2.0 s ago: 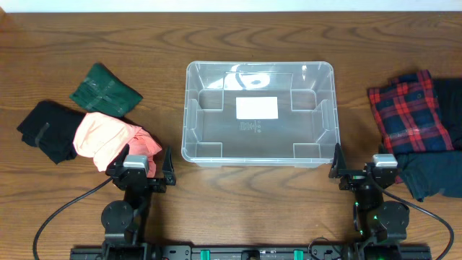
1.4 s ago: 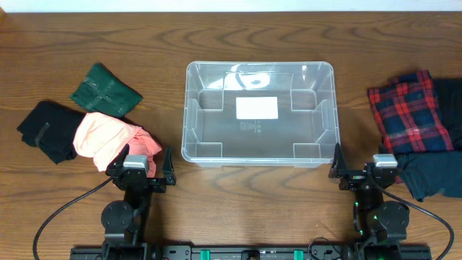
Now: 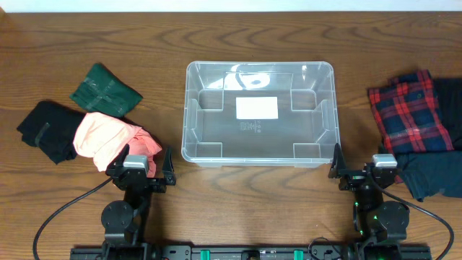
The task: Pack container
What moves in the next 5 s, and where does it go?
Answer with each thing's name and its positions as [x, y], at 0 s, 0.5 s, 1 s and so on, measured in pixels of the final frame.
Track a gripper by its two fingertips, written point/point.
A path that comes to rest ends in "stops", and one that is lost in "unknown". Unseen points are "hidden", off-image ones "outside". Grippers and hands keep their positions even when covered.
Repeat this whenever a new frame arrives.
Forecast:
red plaid garment: [409, 120] [409, 120] [409, 120] [409, 120] [409, 120] [410, 120] [398, 102] [334, 20] [242, 92] [250, 113] [253, 112]
robot's left gripper: [130, 144]/[169, 147] [131, 145]/[168, 147] [121, 137]/[161, 137] [122, 127]/[162, 126] stops
robot's right gripper: [338, 144]/[377, 144] [337, 144]/[375, 144] [349, 132]/[391, 134] [367, 106]/[412, 110] [382, 120]/[423, 122] [384, 142]/[408, 140] [397, 129]/[401, 129] [337, 58]/[341, 56] [268, 110]/[270, 107] [265, 109]/[288, 81] [377, 84]/[422, 79]

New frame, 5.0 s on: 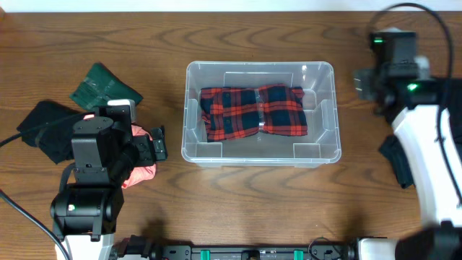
large black garment: [429, 109] [429, 109] [429, 109] [429, 109] [437, 109] [436, 105] [420, 88] [361, 87] [303, 87] [275, 92] [268, 101]
navy blue garment: [425, 162] [425, 162] [425, 162] [425, 162] [424, 157] [419, 153] [399, 143] [372, 143] [346, 143] [335, 142] [334, 141]
robot's right gripper: [377, 84]/[422, 79] [396, 125]/[436, 126] [392, 126]/[430, 126] [403, 123]/[441, 122] [424, 120]/[439, 122] [432, 121]/[433, 121] [408, 76]/[409, 76] [318, 63]/[319, 63] [266, 103]/[266, 102] [242, 134]/[243, 133] [254, 147]/[254, 146]

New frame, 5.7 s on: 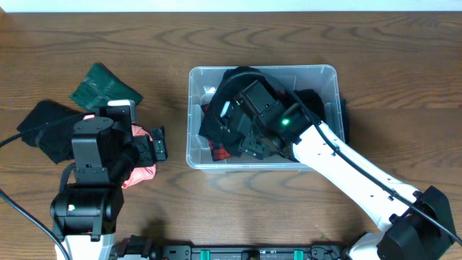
clear plastic bin: [265, 118] [261, 112] [257, 106] [257, 106] [257, 106] [257, 105] [257, 103] [258, 102] [259, 93] stops
red plaid garment: [253, 126] [251, 119] [249, 113] [249, 113] [249, 113] [249, 112] [250, 111] [250, 110] [249, 102] [248, 99] [247, 99]
large black garment: [258, 113] [254, 112] [250, 110] [250, 110] [250, 110] [250, 107] [249, 104] [249, 102] [252, 94] stops
robot's right gripper: [246, 143]/[258, 117] [233, 87]/[242, 77] [254, 69]/[254, 69] [250, 85]/[250, 85] [273, 88]/[274, 87] [275, 138]/[275, 138] [281, 167]/[281, 167] [296, 167]/[296, 167] [295, 143]/[295, 143] [338, 104]/[363, 103] [346, 110]/[363, 113]

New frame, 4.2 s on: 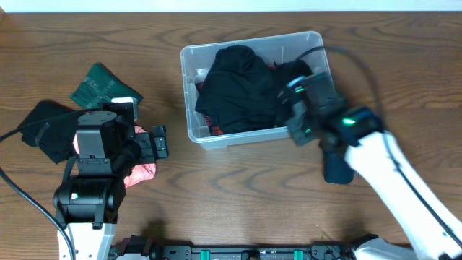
navy blue garment: [338, 144] [338, 144] [336, 146] [333, 150] [333, 150] [333, 150] [333, 150] [333, 150] [337, 81] [309, 79] [287, 79]
robot's right gripper: [295, 121]/[305, 116] [353, 106]/[375, 109] [335, 113]/[351, 115] [327, 127]/[340, 126] [338, 135]/[354, 134] [324, 153]/[341, 153] [317, 153]/[332, 155] [326, 155]/[327, 155] [337, 101]/[338, 101] [306, 83]/[307, 82] [284, 91]/[285, 91]

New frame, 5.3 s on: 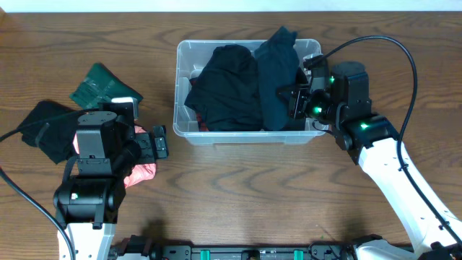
navy blue garment: [278, 79] [287, 84] [296, 88] [305, 92] [303, 95] [301, 96] stops
robot's left gripper: [125, 129]/[164, 127] [125, 129]/[164, 128] [125, 129]/[164, 128] [125, 129]/[164, 128] [125, 129]/[164, 128] [125, 129]/[164, 128] [125, 131]/[164, 130] [125, 131]/[164, 130] [99, 131]/[139, 122] [73, 165]/[98, 139] [106, 151]/[117, 139]
robot's right gripper: [280, 92]/[281, 92] [302, 98]/[332, 104] [306, 86]/[306, 86] [306, 111]/[306, 111] [315, 58]/[315, 58] [300, 82]/[300, 82] [296, 89]/[296, 89] [322, 69]/[327, 68] [349, 92]/[378, 96] [359, 95]/[389, 102] [359, 96]/[389, 102]

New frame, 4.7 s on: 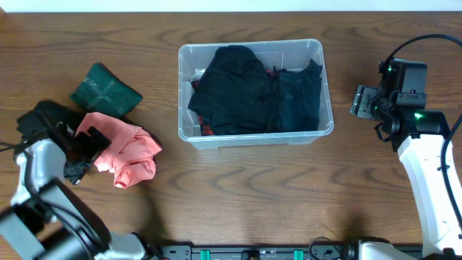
pink garment: [118, 147] [126, 147] [123, 110] [229, 83] [278, 78] [288, 88] [292, 92] stops
robot's left gripper: [89, 164]/[111, 140] [114, 142]/[116, 141] [121, 100]/[123, 100] [243, 64]/[245, 64] [292, 72]/[294, 72] [266, 84]/[292, 86] [146, 61]/[180, 55] [47, 108]/[73, 84] [7, 156]/[26, 125] [45, 156]/[58, 128] [56, 139]/[63, 124]

